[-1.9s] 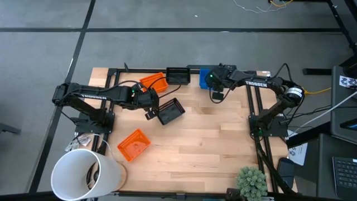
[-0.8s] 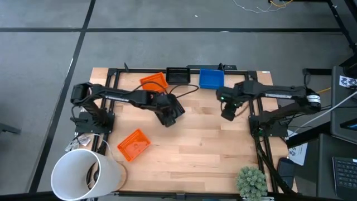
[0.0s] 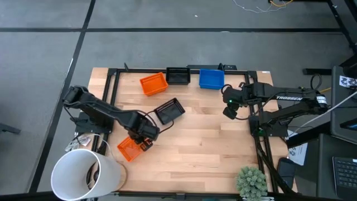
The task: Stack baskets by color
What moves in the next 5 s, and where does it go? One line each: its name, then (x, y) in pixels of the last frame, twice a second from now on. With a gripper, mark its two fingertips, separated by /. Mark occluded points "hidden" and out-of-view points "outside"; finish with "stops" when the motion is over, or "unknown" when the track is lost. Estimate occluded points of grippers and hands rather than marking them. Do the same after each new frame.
orange basket: (134, 145) (138, 138) (146, 116) (155, 110) (155, 110) (155, 110) (155, 110) (155, 111) (156, 112) (157, 95) (155, 79)
black basket: (170, 111) (170, 111) (174, 110) (184, 108) stops
robot's left gripper: (139, 139)/(140, 140) (141, 130)/(142, 132) (156, 109)/(157, 110) (163, 108)/(164, 110) (166, 105)/(166, 107) (169, 95)/(169, 97) (165, 94)/(166, 98) (162, 97)/(162, 101) (160, 106)/(160, 106) (165, 83)/(165, 83) (154, 70)/(154, 70)

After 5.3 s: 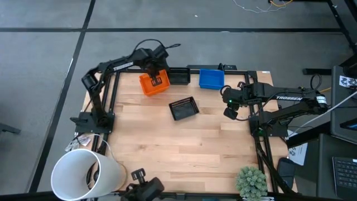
robot's left gripper: (155, 74)/(155, 74) (153, 73)/(153, 73) (153, 73)/(153, 73) (153, 73)/(153, 74) (154, 74)/(154, 76) (152, 70)/(152, 71) (151, 69)/(152, 71) (152, 74)/(153, 76) (151, 88)/(152, 89) (143, 99)/(143, 100) (144, 99)/(144, 101)
robot's right gripper: (229, 103)/(231, 99) (229, 103)/(231, 99) (229, 103)/(231, 99) (229, 103)/(231, 99) (229, 103)/(231, 99) (229, 103)/(231, 99) (229, 103)/(231, 99) (229, 103)/(231, 99) (220, 102)/(222, 98) (195, 106)/(195, 102) (192, 116)/(191, 112)

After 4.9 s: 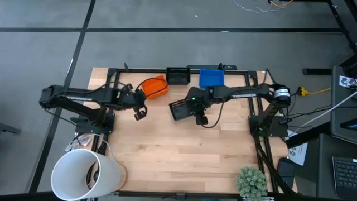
black basket: (184, 108) (183, 108) (183, 108) (179, 91) (175, 62) (177, 64) (178, 72) (178, 75) stops
robot's left gripper: (143, 99)/(144, 101) (143, 100)/(144, 102) (143, 100)/(144, 101) (143, 100)/(144, 101) (143, 99)/(144, 101) (143, 99)/(144, 101) (143, 99)/(144, 101) (143, 99)/(144, 101) (146, 99)/(147, 101) (162, 98)/(163, 99) (159, 92)/(160, 93)
robot's right gripper: (192, 115)/(191, 111) (191, 118)/(190, 114) (189, 117)/(188, 115) (184, 103)/(184, 103) (175, 67)/(175, 67) (179, 76)/(179, 76) (181, 81)/(181, 79) (181, 82)/(181, 79) (186, 84)/(186, 81) (211, 91)/(212, 88) (224, 89)/(225, 86)

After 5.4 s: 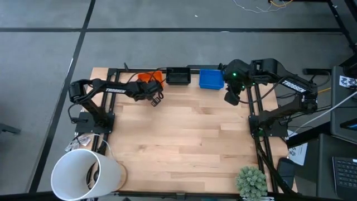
robot's left gripper: (150, 90)/(152, 92) (148, 87)/(149, 88) (152, 87)/(154, 88) (156, 84)/(157, 85) (161, 89)/(162, 91) (160, 97)/(161, 99) (160, 98)/(161, 99) (160, 98)/(161, 99) (160, 98)/(161, 99) (160, 98)/(161, 99) (158, 107)/(159, 109)
robot's right gripper: (227, 90)/(228, 87) (227, 90)/(228, 87) (227, 90)/(229, 87) (227, 90)/(229, 87) (225, 90)/(226, 87) (202, 103)/(202, 100) (210, 96)/(211, 93) (204, 94)/(206, 91) (212, 92)/(213, 89) (210, 96)/(212, 94) (219, 116)/(220, 113)

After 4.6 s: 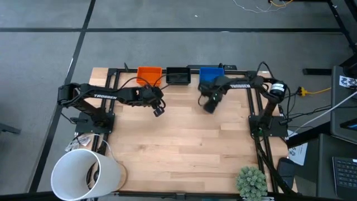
robot's left gripper: (160, 99)/(161, 100) (155, 106)/(156, 108) (148, 111)/(148, 113) (146, 114)/(146, 116) stops
robot's right gripper: (212, 104)/(214, 101) (219, 118)/(220, 115) (216, 132)/(215, 129) (218, 134)/(217, 131) (218, 126)/(218, 123) (224, 128)/(223, 124) (227, 124)/(226, 121) stops

